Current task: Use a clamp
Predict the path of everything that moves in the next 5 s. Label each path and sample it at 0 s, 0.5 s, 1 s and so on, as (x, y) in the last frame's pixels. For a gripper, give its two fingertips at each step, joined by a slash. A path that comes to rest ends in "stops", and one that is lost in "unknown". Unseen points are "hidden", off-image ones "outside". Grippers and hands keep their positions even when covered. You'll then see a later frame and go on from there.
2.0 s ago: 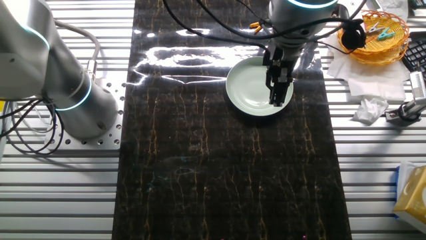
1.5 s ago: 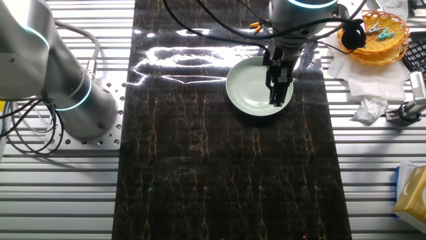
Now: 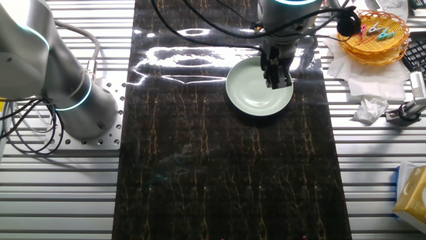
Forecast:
gripper: (270, 84)/(270, 84) (269, 78)/(269, 78) (268, 69)/(268, 69) (266, 63)/(266, 63) stops

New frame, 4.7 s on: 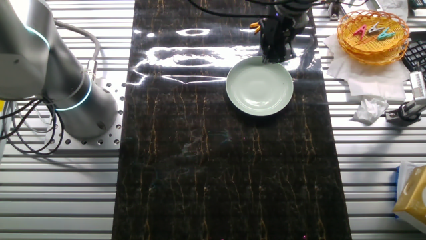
gripper: (266, 63)/(266, 63) (266, 63)/(266, 63) (266, 63)/(266, 63) (266, 62)/(266, 62) (262, 52)/(262, 52) (257, 42)/(257, 42) (254, 34)/(254, 34) stops

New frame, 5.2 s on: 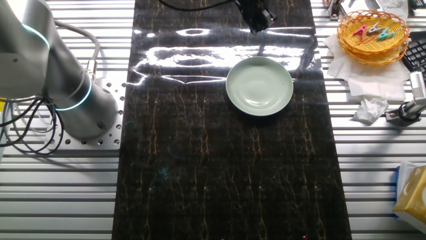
gripper: (254, 33)/(254, 33) (253, 34)/(253, 34) (248, 31)/(248, 31) (244, 23)/(244, 23) (239, 17)/(240, 18) (237, 11)/(240, 16) stops

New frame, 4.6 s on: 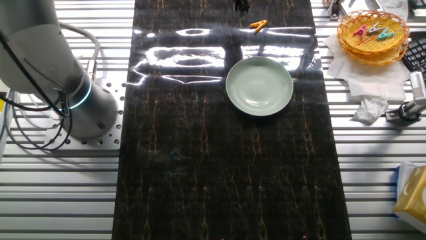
gripper: (238, 13)/(241, 17) (236, 11)/(241, 18) (230, 15)/(239, 25) (234, 16)/(244, 27) (242, 19)/(252, 28) (233, 13)/(242, 25) (241, 18)/(247, 28) (247, 17)/(256, 28) (250, 17)/(256, 26) (249, 20)/(257, 28) (248, 19)/(259, 29)

